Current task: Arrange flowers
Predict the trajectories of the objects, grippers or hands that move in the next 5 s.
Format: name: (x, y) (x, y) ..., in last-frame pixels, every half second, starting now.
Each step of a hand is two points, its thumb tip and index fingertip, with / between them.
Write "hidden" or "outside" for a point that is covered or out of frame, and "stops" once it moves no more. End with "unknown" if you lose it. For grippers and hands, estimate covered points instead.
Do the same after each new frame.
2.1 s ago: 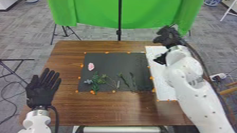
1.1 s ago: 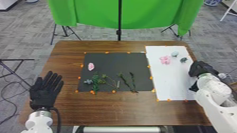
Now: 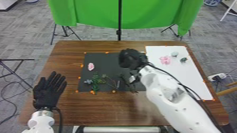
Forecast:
large pink flower: (165, 60) (165, 60) (165, 60) (165, 60) (165, 60) (165, 60) (162, 60) (147, 59) (131, 59) (114, 71) (111, 76)
left hand: (43, 78)/(54, 72) (47, 75)/(57, 70) (49, 74)/(60, 68) (49, 73)/(61, 68) (48, 74)/(59, 69) (46, 77)/(57, 71) stops
right hand: (121, 66)/(120, 62) (100, 73)/(97, 69) (100, 78)/(97, 74) (101, 77)/(97, 71) (114, 67)/(112, 59) (145, 57)/(147, 50) (161, 64)/(162, 59) (147, 63)/(147, 58) (133, 62)/(132, 57) (115, 73)/(112, 69) (113, 78)/(109, 72)

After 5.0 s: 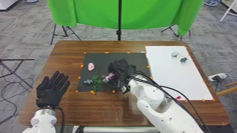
right hand: (113, 78)/(109, 72) (120, 76)/(118, 68) (145, 65)/(145, 53) (186, 57)/(190, 47) (181, 63)/(183, 57) (172, 66)/(171, 61) (163, 66)/(161, 58) (163, 69)/(162, 60) (167, 72)/(166, 68) (149, 74)/(149, 70) (126, 76)/(127, 71)

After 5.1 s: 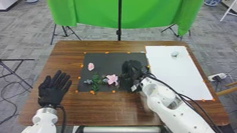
pale mint flower: (175, 54) (175, 54) (175, 54) hidden hidden (175, 54) (166, 55) (158, 56) (146, 69) (140, 78) (140, 79)
right hand: (122, 76)/(123, 72) (123, 77)/(121, 70) (125, 77)/(122, 69) (152, 51)/(150, 43) (163, 55)/(161, 48) (175, 59)/(172, 53) (166, 59)/(164, 53) (157, 58)/(157, 53) (146, 71)/(145, 66) (139, 81)/(138, 76) (145, 76)/(142, 71)

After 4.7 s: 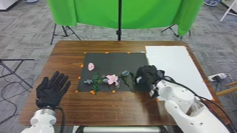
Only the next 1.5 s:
left hand: (46, 78)/(57, 72) (42, 75)/(54, 69) (38, 72)/(51, 65) (35, 70)/(49, 64)
right hand: (139, 82)/(136, 77) (149, 72)/(146, 67) (159, 62)/(155, 57) (165, 56)/(161, 51)

